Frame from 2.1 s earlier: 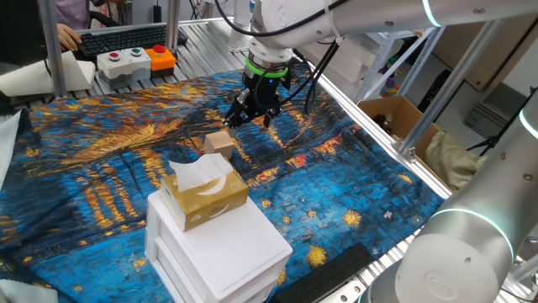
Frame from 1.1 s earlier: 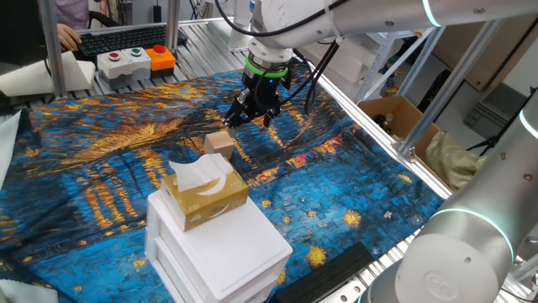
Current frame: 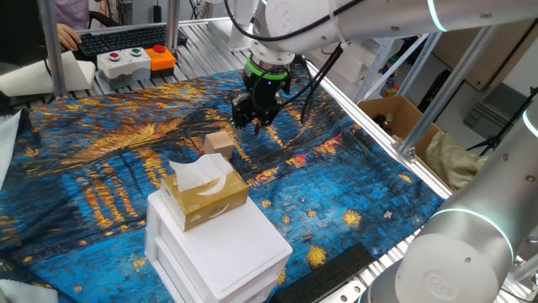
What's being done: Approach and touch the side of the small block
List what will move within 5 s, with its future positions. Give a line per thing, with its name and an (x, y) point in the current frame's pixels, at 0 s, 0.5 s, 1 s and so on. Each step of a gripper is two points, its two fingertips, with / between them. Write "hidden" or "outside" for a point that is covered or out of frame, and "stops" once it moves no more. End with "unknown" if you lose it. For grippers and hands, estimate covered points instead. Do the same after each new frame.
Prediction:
gripper: (238, 135)/(256, 134) (245, 131)/(246, 131) (246, 128)/(246, 128) (248, 126)/(248, 126) (245, 127)/(245, 127) stops

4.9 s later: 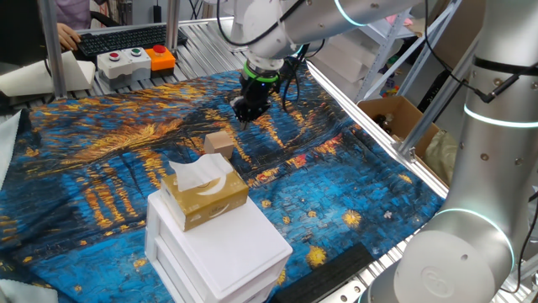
gripper: (243, 128)/(243, 128) (242, 128)/(242, 128) (242, 127)/(242, 127) (239, 129)/(239, 129) (235, 131)/(235, 131) (235, 132)/(235, 132) (234, 133)/(234, 133) (232, 133)/(232, 133) (231, 135)/(231, 135) (231, 137)/(231, 137) (230, 141)/(230, 141)

